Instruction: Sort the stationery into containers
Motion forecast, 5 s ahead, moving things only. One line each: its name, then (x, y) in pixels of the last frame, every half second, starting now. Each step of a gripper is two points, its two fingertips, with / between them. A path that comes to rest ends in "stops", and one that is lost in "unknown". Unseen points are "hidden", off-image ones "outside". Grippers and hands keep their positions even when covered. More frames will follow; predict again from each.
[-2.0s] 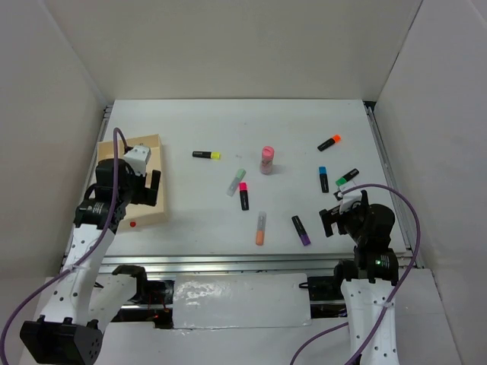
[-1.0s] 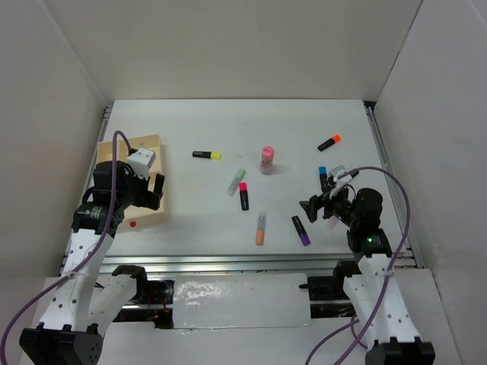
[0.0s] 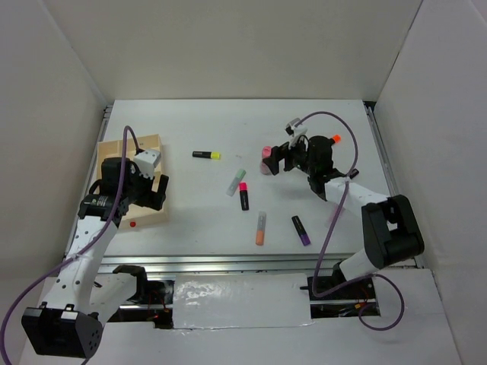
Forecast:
clear tube with pink cap: (267, 160) (267, 160) (267, 160) (267, 160) (267, 156) (265, 149) (252, 146) (229, 164) (211, 172) (201, 176) (197, 176)
robot's left gripper: (140, 187)/(165, 196) (141, 187)/(165, 197) (142, 188)/(166, 197) (142, 188)/(166, 197) (143, 189)/(166, 198) (149, 174)/(173, 179) (186, 184)/(192, 167) (192, 171)/(192, 149) (197, 179)/(196, 157) (201, 177)/(200, 158) (200, 173)/(199, 158)
robot's right gripper: (264, 159)/(281, 148) (257, 153)/(273, 143) (257, 156)/(273, 147) (260, 154)/(271, 149) (260, 154)/(269, 149) (258, 139)/(267, 132) (245, 143)/(253, 131) (220, 167)/(227, 153) (202, 179)/(208, 164) (191, 188)/(196, 174) (186, 187)/(190, 174)

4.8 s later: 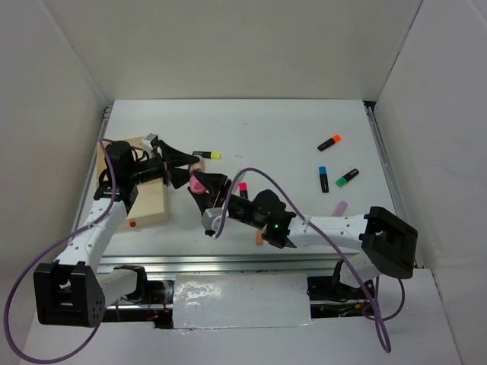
clear tube with pink cap: (197, 176) (196, 178) (195, 180) (166, 146) (134, 142) (101, 146) (102, 154) (107, 162) (112, 159) (116, 159) (117, 160)
robot's left gripper: (200, 173)/(199, 159) (200, 175)/(200, 159) (200, 177)/(200, 164) (174, 151)/(177, 141) (110, 126)/(125, 124) (91, 134)/(107, 135) (97, 150)/(112, 149) (99, 159)/(114, 158) (107, 153)/(121, 153) (105, 148)/(123, 149) (106, 145)/(119, 145)
robot's right gripper: (187, 186)/(192, 173) (186, 188)/(190, 175) (189, 193)/(193, 179) (217, 208)/(221, 186) (248, 193)/(259, 171) (261, 196)/(273, 175) stops

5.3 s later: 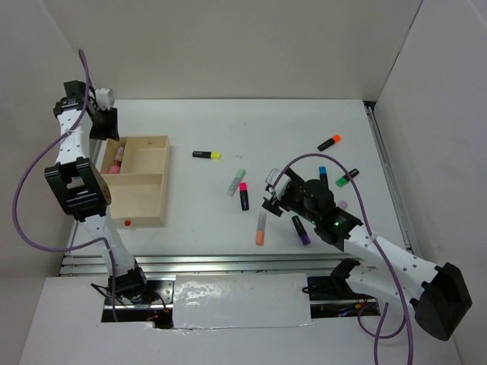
pastel green highlighter: (236, 182) (236, 182) (236, 182) (236, 182) (236, 182) (236, 182) (236, 182) (234, 181) (221, 174) (163, 145) hidden
robot's left gripper: (105, 139)/(118, 139) (118, 145)/(142, 151) (159, 164)/(179, 180) (175, 166)/(196, 181) (206, 162)/(222, 171) (220, 178)/(231, 185) (224, 185)/(236, 193) (226, 187)/(234, 193) (216, 186)/(221, 189) (154, 155)/(160, 155) (146, 166)/(152, 166)
robot's right gripper: (264, 196)/(278, 176) (285, 172)/(302, 160) (290, 193)/(308, 181) (279, 147)/(299, 137) (311, 173)/(330, 167) (309, 174)/(328, 168) (309, 175)/(327, 168) (307, 176)/(324, 168) (288, 183)/(302, 166) (287, 182)/(300, 165) (290, 195)/(303, 178)

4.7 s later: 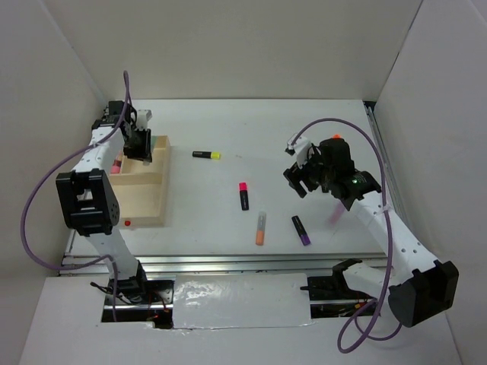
pastel green highlighter: (150, 151) hidden (162, 161) (162, 161) (162, 161) (162, 161) (162, 161) hidden hidden hidden (162, 161)
pastel orange highlighter: (261, 228) (261, 228) (261, 228) hidden hidden hidden hidden (243, 174) (216, 162) (206, 161) (173, 153)
robot's left gripper: (145, 159)/(152, 160) (142, 167)/(153, 167) (137, 155)/(152, 155) (143, 153)/(161, 154) (143, 159)/(161, 161) (140, 160)/(158, 161) (134, 156)/(153, 156) (155, 154)/(171, 158) (198, 158)/(207, 164) (204, 154)/(206, 154) (169, 130)/(173, 130)
robot's right gripper: (290, 184)/(303, 168) (286, 205)/(295, 187) (272, 229)/(271, 207) (272, 232)/(258, 215) (266, 228)/(254, 221) (270, 230)/(261, 227) (267, 229)/(263, 226) (241, 175)/(243, 170) (212, 165)/(215, 162) (203, 167)/(205, 164) (249, 143)/(257, 140)

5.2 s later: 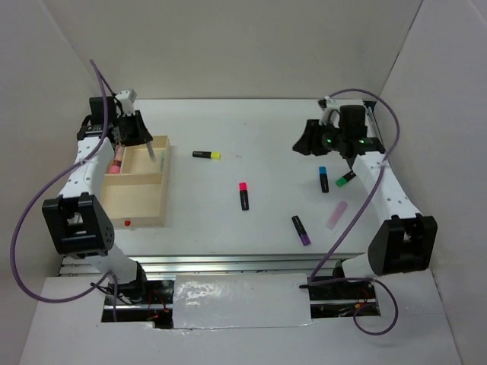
pastel orange highlighter: (148, 147) (145, 157) (147, 160) (147, 160) (147, 160) (147, 160) hidden hidden hidden (147, 160) (147, 160)
pastel lilac highlighter: (336, 215) (336, 215) (336, 215) (336, 215) (336, 216) (305, 169) (262, 148) (235, 142) (225, 143) (168, 127) (147, 140)
robot's left gripper: (147, 138)/(152, 138) (144, 152)/(149, 151) (134, 145)/(156, 144) (118, 125)/(145, 124) (120, 125)/(147, 124) (167, 142)/(184, 145) (206, 155)/(219, 161) (218, 154)/(231, 162) (226, 153)/(229, 155) (173, 137)/(176, 137) (142, 149)/(146, 149)
robot's right gripper: (292, 148)/(301, 147) (338, 180)/(348, 182) (341, 193)/(351, 197) (335, 206)/(345, 209) (334, 216)/(339, 218) (302, 170)/(307, 171) (257, 145)/(263, 146) (229, 140)/(234, 141) (219, 143)/(224, 144) (276, 127)/(284, 129) (294, 188)/(302, 187)

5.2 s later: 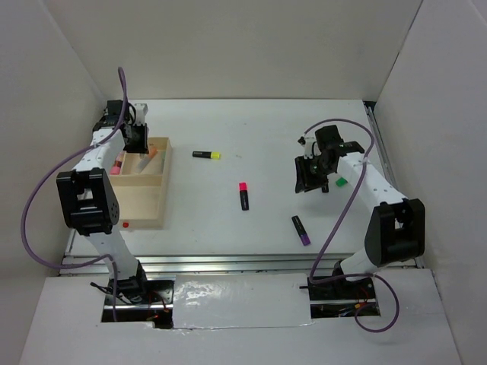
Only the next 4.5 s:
pastel lilac highlighter: (144, 146) (151, 158) (153, 162) hidden (153, 162) hidden (153, 162) stops
black highlighter with purple cap: (301, 230) (301, 230) (301, 230) (301, 230) (297, 225) (279, 212) (252, 219) (244, 233) (244, 233) hidden
robot's left gripper: (143, 152)/(147, 152) (140, 160)/(155, 160) (183, 136)/(205, 141) (177, 145)/(202, 148) (173, 141)/(198, 145) (208, 161)/(220, 184) (244, 219)/(235, 242) (249, 229)/(240, 245) (248, 235)/(246, 239) (243, 233)/(241, 239)
robot's right gripper: (296, 191)/(304, 190) (298, 196)/(306, 195) (304, 211)/(313, 210) (292, 227)/(305, 221) (298, 231)/(306, 227) (271, 198)/(276, 196) (246, 217)/(250, 216) (237, 231)/(240, 231) (237, 233)/(240, 233) (241, 221)/(246, 221)

